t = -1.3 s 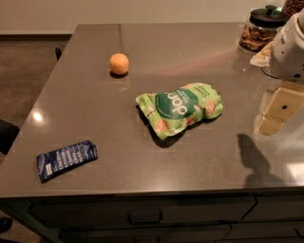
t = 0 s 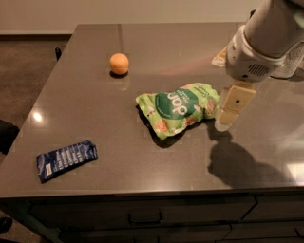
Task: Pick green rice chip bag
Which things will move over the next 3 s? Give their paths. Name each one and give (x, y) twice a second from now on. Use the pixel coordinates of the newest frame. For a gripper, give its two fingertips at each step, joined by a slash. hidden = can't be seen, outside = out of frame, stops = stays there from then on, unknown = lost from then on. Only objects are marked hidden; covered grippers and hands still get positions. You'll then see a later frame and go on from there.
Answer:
green rice chip bag: (179, 108) (179, 108) (179, 109) (179, 109) (179, 110) (180, 103) (184, 90)
robot gripper: (220, 129)/(213, 64) (203, 126)/(193, 68) (195, 129)/(181, 75) (189, 128)/(177, 85) (183, 127)/(174, 95) (184, 119)/(178, 96) (189, 101)/(184, 82)

